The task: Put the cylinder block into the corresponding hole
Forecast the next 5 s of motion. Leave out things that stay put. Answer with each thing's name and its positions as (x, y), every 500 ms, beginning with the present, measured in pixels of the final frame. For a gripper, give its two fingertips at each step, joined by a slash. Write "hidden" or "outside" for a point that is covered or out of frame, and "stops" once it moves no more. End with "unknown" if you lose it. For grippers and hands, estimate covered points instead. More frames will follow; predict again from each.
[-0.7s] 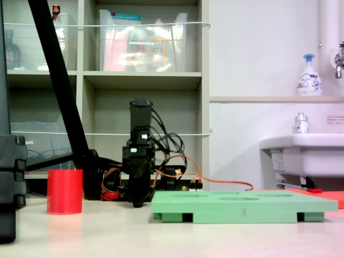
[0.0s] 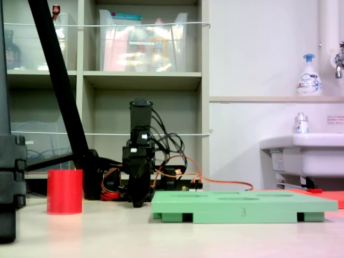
red cylinder block: (64, 192) (64, 192) (64, 192) (64, 192) (64, 192) (64, 192) (64, 192) (65, 192) (68, 192) (70, 192) (129, 132)
black robot gripper: (138, 206)/(138, 204) (125, 192)/(125, 190) (113, 178)/(112, 177) (100, 163)/(99, 163) (91, 162)/(89, 162) (86, 173)/(78, 169) (82, 191)/(66, 182) (75, 191)/(58, 184) (78, 190)/(57, 185) (81, 189)/(57, 186) (148, 129)/(109, 130)

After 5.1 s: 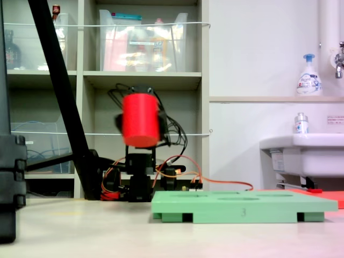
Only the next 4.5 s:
red cylinder block: (140, 120) (235, 134) (256, 155) (270, 170) (275, 181) (275, 191) stops
black robot gripper: (162, 117)/(119, 119) (253, 132)/(222, 132) (273, 152)/(245, 153) (287, 167)/(262, 168) (290, 179)/(266, 180) (290, 184)/(256, 187) (243, 127)/(232, 128) (152, 119)/(147, 120) (122, 169)/(122, 168) (128, 206)/(129, 204)

